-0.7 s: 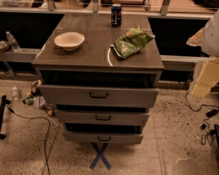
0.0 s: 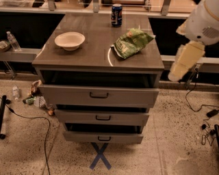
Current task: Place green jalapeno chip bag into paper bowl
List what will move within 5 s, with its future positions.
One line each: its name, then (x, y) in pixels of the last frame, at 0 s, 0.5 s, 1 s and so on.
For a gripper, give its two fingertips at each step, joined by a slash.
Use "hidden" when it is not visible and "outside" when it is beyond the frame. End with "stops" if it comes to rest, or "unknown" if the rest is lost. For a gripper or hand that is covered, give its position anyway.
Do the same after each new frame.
green jalapeno chip bag: (132, 43) (132, 43) (132, 43) (132, 43) (132, 43) (132, 43) (132, 42) (131, 40) (125, 34) (117, 28) (110, 24)
robot gripper with yellow fingers: (172, 79)/(177, 31) (161, 65)/(169, 29) (150, 51)/(160, 27) (140, 41)/(152, 26) (133, 38)/(146, 27) (130, 37)/(140, 28) (133, 38)/(138, 31) (133, 35)/(136, 31) (127, 28)/(130, 24) (119, 21)/(122, 17) (112, 18)/(115, 14)

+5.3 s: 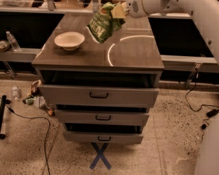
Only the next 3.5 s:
green jalapeno chip bag: (105, 22) (88, 21) (72, 19) (62, 19) (55, 24) (57, 33) (55, 41) (54, 41)
white paper bowl: (69, 41) (69, 41) (69, 41) (69, 41) (69, 41) (67, 40) (64, 39) (64, 39)
robot gripper with yellow fingers: (107, 15)/(110, 12) (91, 13)/(94, 9) (74, 10)/(77, 7) (63, 10)/(66, 7) (56, 15)/(59, 12) (56, 21)/(63, 15) (61, 19)/(70, 13) (67, 15)/(77, 10)

